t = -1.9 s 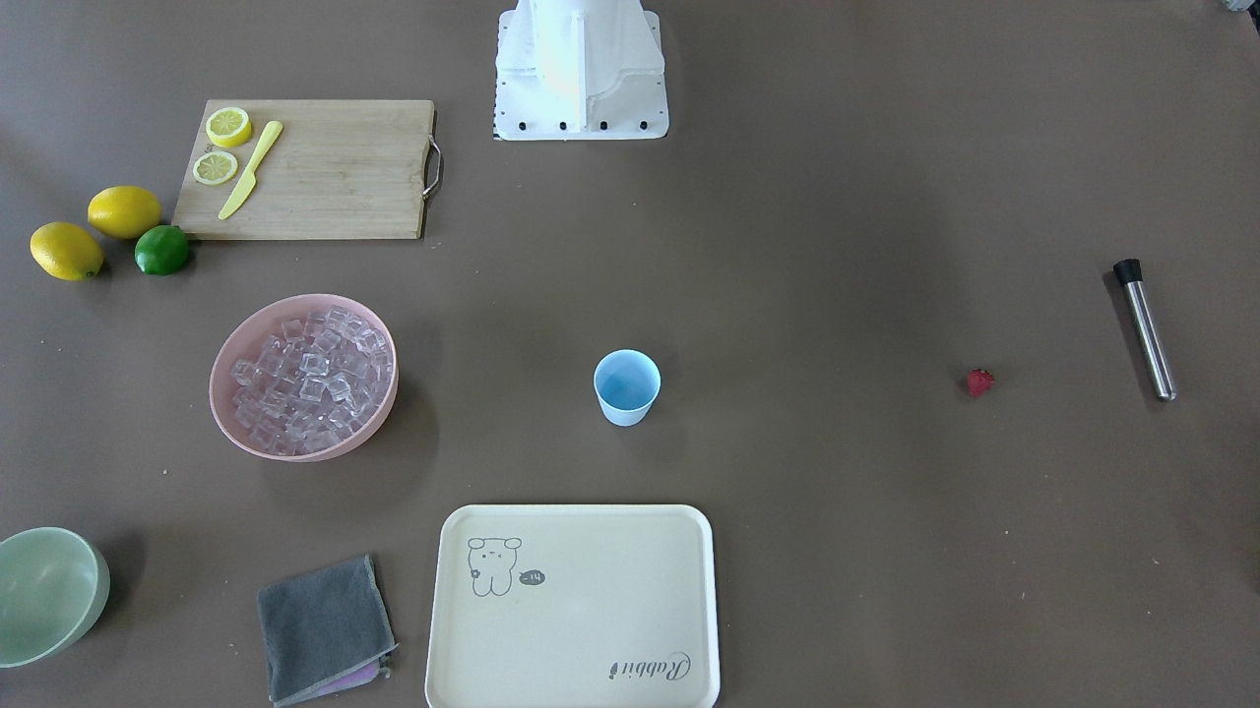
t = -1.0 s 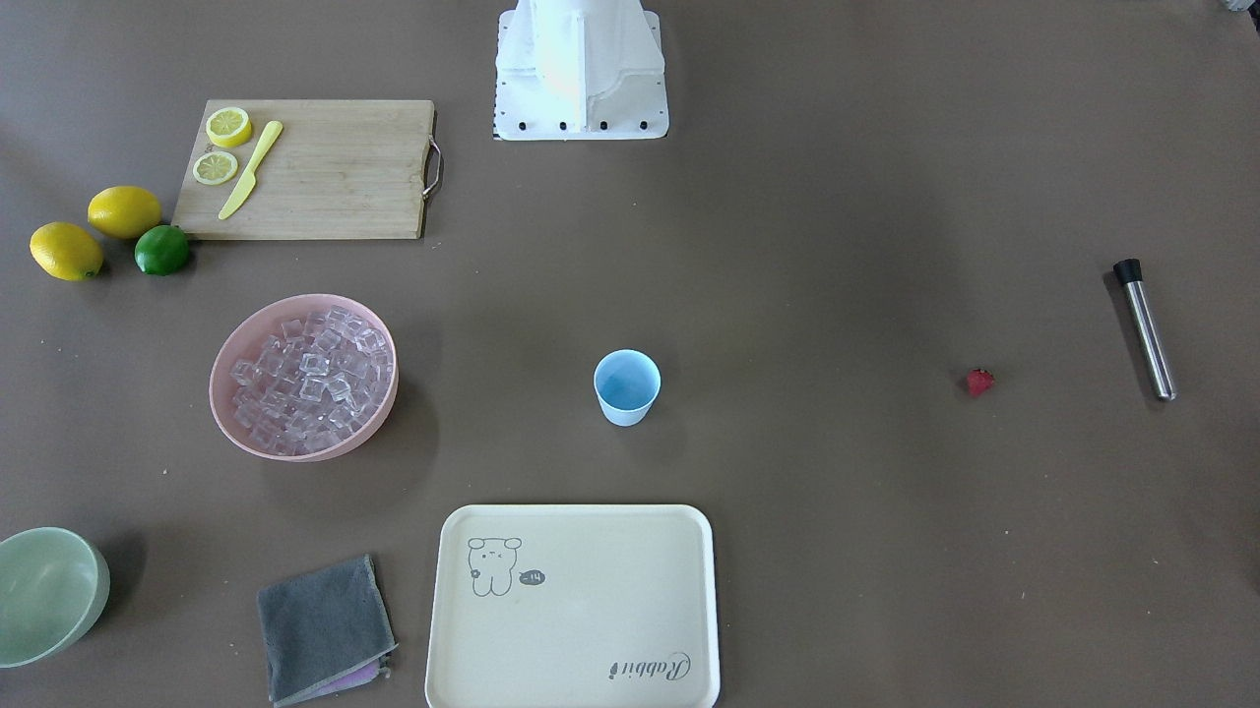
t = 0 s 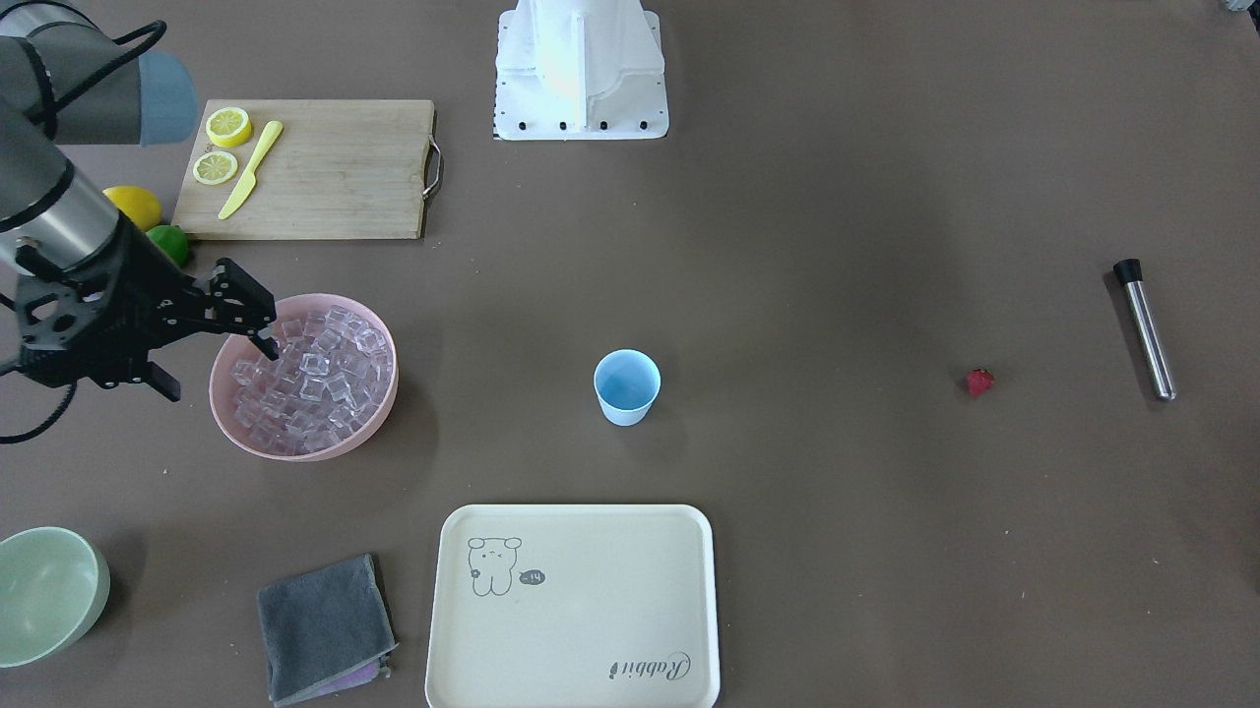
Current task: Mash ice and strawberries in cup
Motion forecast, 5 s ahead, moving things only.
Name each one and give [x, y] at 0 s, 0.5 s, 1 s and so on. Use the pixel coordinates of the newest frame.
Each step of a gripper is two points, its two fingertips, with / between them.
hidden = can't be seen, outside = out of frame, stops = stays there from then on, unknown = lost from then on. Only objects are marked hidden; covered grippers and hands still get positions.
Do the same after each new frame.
clear ice cube: [337, 387] [337, 387] [337, 387] [337, 387] [337, 387] [337, 387] [336, 388] [338, 389] [381, 381] [424, 373] [566, 362]
robot's right gripper: [263, 357]/[171, 394] [358, 363]/[280, 397] [370, 374]/[309, 400] [362, 392]/[302, 415] [366, 392]/[309, 414] [366, 392]/[315, 412] [361, 394]/[323, 409] [354, 397]/[328, 408] [347, 398]/[326, 406] [427, 386]/[404, 394] [592, 380]/[569, 385]

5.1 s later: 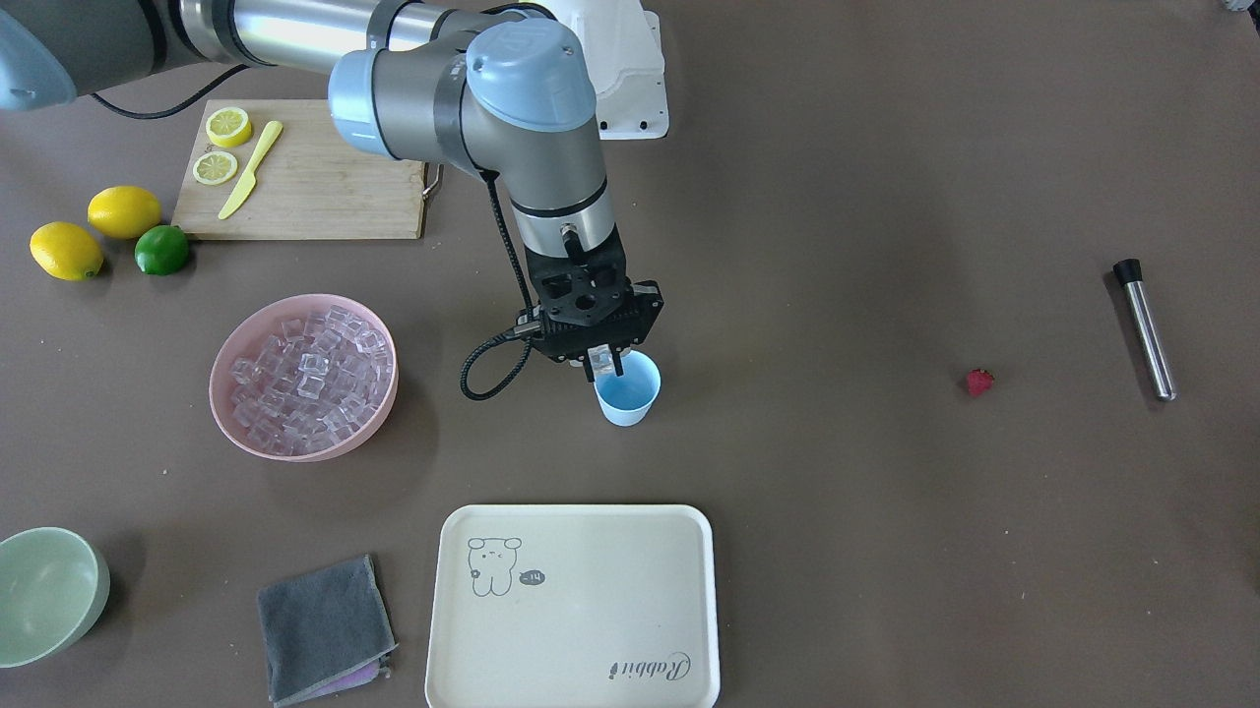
clear ice cube: [602, 360] [610, 373] [618, 386] [626, 399] stops
robot's right gripper: [615, 374]/[593, 380] [646, 377]/[625, 381] [645, 385]/[624, 389] [649, 386]/[620, 393] [641, 398]/[571, 414] [433, 387]/[351, 393] [317, 365]/[236, 359] [340, 352]/[264, 346] [344, 368]/[283, 365] stops

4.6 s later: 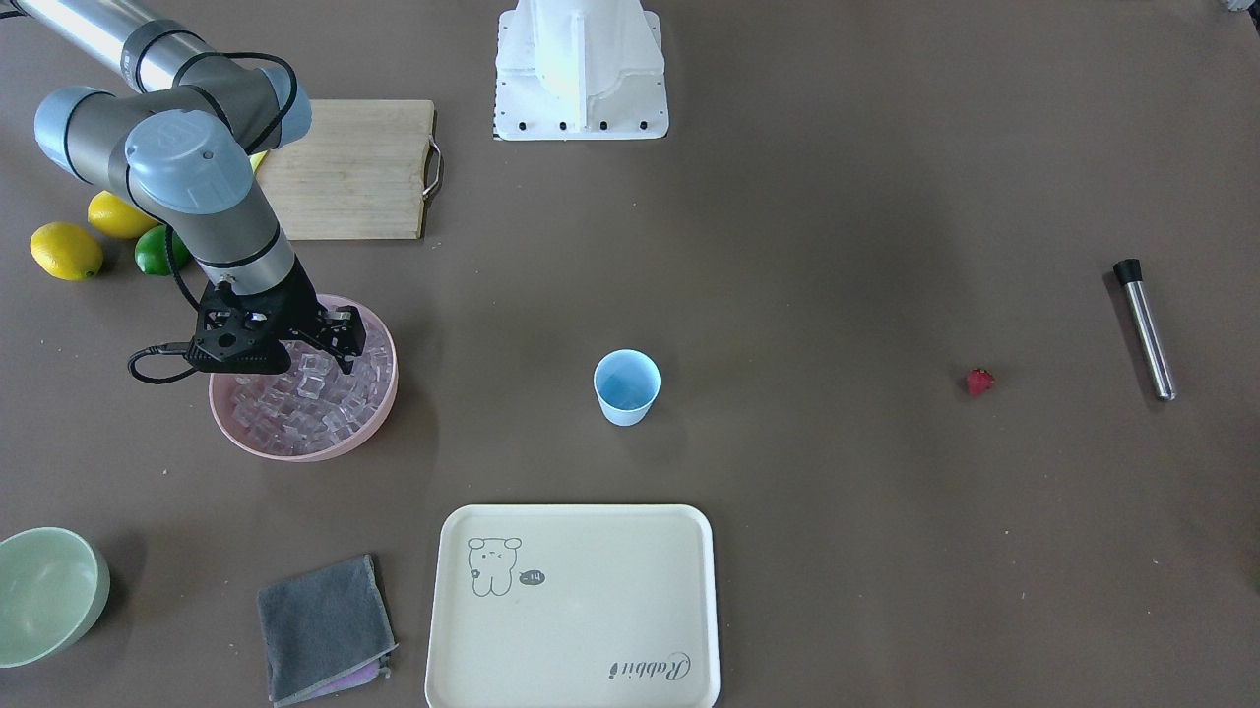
clear ice cube: [315, 366] [316, 366] [317, 366] [320, 359] [324, 351] [457, 350] [599, 360] [617, 368] [625, 374] [623, 382] [621, 390]
robot's right gripper: [348, 371]/[288, 369] [344, 372]/[294, 371] [340, 372]/[302, 371] [333, 373]/[309, 372] [350, 358]/[328, 358] [472, 328]/[448, 328] [615, 366]/[592, 368] [638, 379]/[616, 382] [635, 377]/[614, 379] [639, 376]/[618, 379] [643, 379]/[606, 383]

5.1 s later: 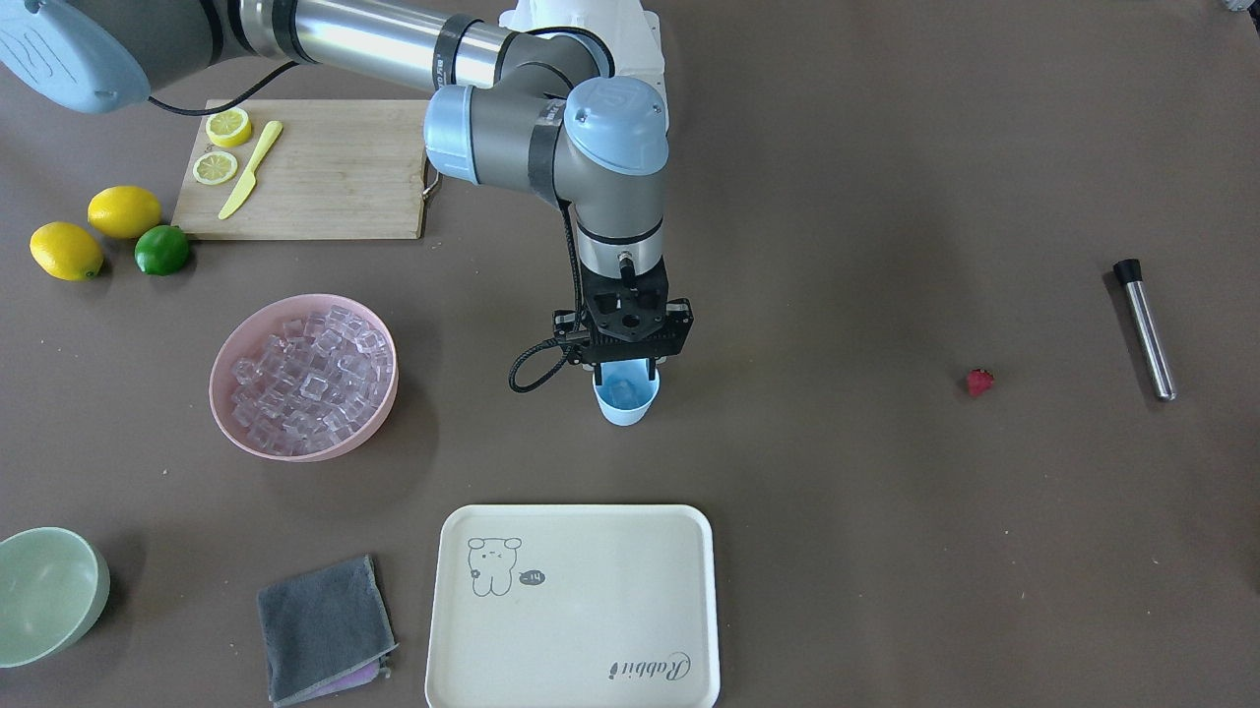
clear ice cube: [313, 389] [313, 389] hidden hidden [313, 389] [313, 389] [313, 389] [321, 385] [334, 378] [347, 371] [417, 367]
robot's right gripper: [647, 380]/[603, 385] [590, 413]/[519, 420] [382, 411]/[310, 430] [345, 385]/[281, 411] [331, 380]/[272, 407] [338, 377]/[281, 404] [335, 379]/[285, 403] [327, 385]/[299, 398] [327, 385]/[303, 397] [340, 375]/[316, 386] [483, 340]/[457, 348]

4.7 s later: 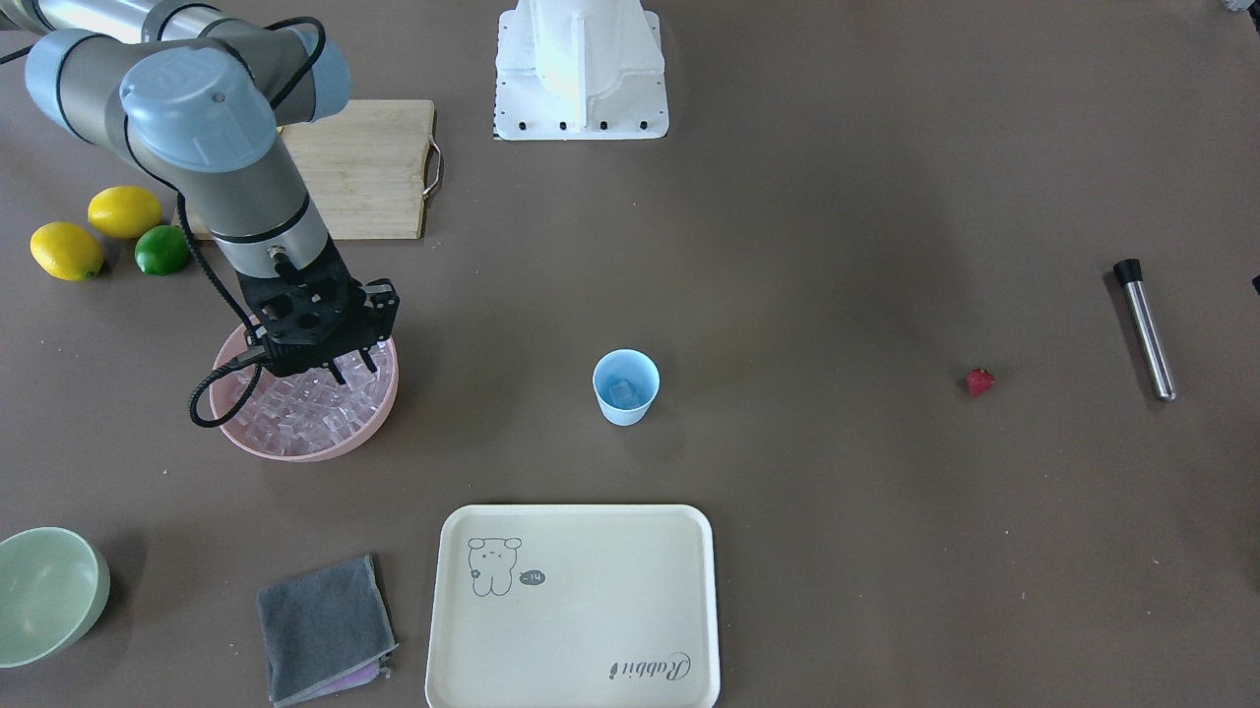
clear ice cube: [352, 368] [460, 367] [567, 366] [621, 365] [623, 363] [623, 375] [622, 387] stops
robot's left gripper: outside/[1258, 297] outside/[1258, 297] outside/[1251, 296] outside/[1241, 290] outside/[1238, 295] outside/[1237, 295] outside/[1233, 294] [1239, 322]/[1164, 303] [1115, 366]/[1038, 343] [1058, 407]/[987, 384] [1028, 406]/[964, 384]
robot's right gripper: [387, 366]/[362, 376] [545, 333]/[518, 339] [628, 353]/[604, 356] [634, 365]/[610, 368] [635, 359]/[612, 363] [636, 369]/[614, 372] [654, 370]/[604, 379] [612, 381]/[552, 394] [327, 426]/[255, 446] [88, 413]/[8, 439] outside

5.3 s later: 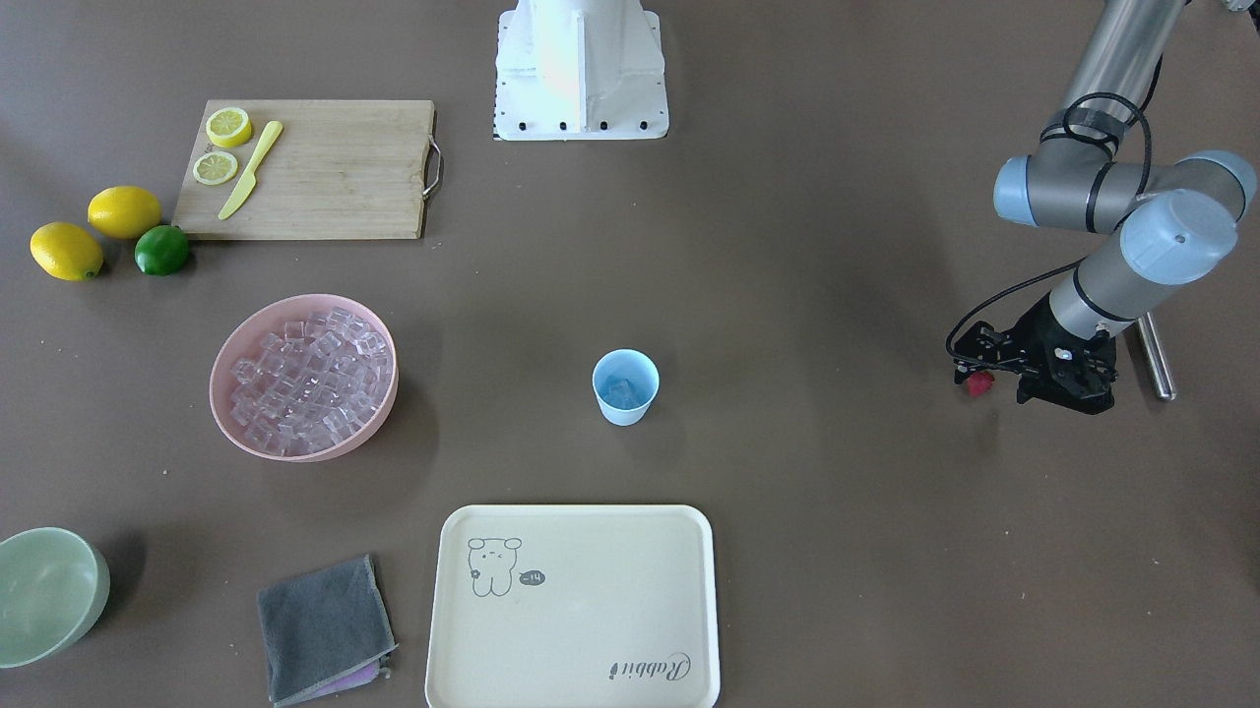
red strawberry: [979, 382] [979, 382] hidden hidden hidden hidden hidden hidden [685, 482] stops
robot's left gripper: [1015, 398]/[954, 378] [994, 393]/[945, 377] [991, 396]/[955, 385] [987, 396]/[960, 389] [980, 396]/[965, 392] [965, 398]/[949, 394] [857, 381]/[845, 378] [708, 385]/[708, 384] [684, 401]/[682, 401] [717, 462]/[656, 457] [728, 477]/[657, 475]

